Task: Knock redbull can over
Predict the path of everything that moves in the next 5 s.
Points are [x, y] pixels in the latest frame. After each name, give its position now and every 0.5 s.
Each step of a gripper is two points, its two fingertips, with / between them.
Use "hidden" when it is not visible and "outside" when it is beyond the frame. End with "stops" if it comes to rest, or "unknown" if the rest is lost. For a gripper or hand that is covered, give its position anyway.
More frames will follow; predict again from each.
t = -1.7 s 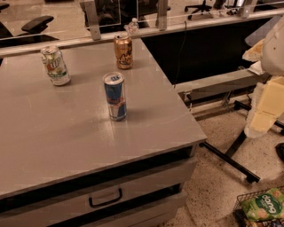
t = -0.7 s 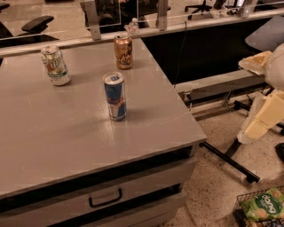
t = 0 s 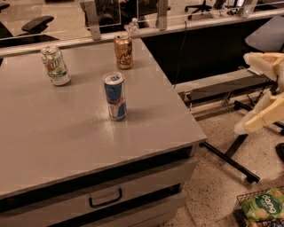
robot gripper: [245, 57]/[237, 131] [235, 45]/[226, 115] [224, 45]/[214, 112] [213, 50]/[200, 114] [203, 56]/[186, 116] [185, 62]/[166, 119] [173, 66]/[151, 121] [164, 66]/[143, 121] [144, 66]/[124, 120] [128, 66]/[109, 116] [116, 69]/[103, 107]

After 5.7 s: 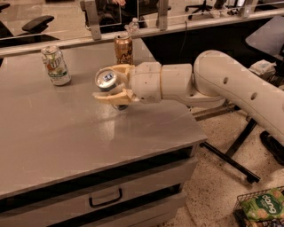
blue and silver Red Bull can: [112, 89] [110, 87] [107, 87] [103, 92] [101, 94] [100, 95] [103, 98] [106, 102] [110, 110] [112, 117] [112, 117]
robot gripper: [100, 72]/[94, 95] [95, 72]/[92, 95] [91, 72]/[90, 96] [84, 84]/[91, 106] [81, 92]/[94, 112] [80, 98]/[100, 116] [85, 107]/[106, 120] [89, 115]/[113, 125] [77, 113]/[126, 129] [65, 109]/[137, 131] [71, 97]/[140, 128]

